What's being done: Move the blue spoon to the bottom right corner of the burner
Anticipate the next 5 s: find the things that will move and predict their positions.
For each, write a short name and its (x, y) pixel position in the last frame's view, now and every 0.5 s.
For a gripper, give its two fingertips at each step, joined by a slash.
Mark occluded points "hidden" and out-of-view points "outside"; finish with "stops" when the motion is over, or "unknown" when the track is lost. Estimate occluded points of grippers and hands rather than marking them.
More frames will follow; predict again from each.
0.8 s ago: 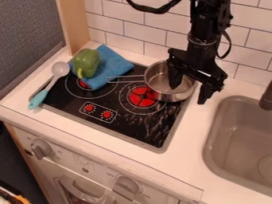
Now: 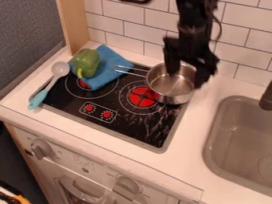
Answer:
white spoon with blue handle: (49, 86) (49, 86) (49, 86) (49, 86) (49, 89) (49, 93) (71, 101) (99, 111) (127, 121) stops
black robot gripper: (171, 74)/(198, 88) (123, 77)/(150, 88) (76, 80)/(101, 88) (38, 84)/(62, 90) (37, 93)/(55, 98) (36, 102)/(48, 105) (58, 113)/(69, 116) (85, 123)/(97, 127) (112, 134)/(125, 138) (110, 131)/(130, 139) (108, 129)/(133, 139)

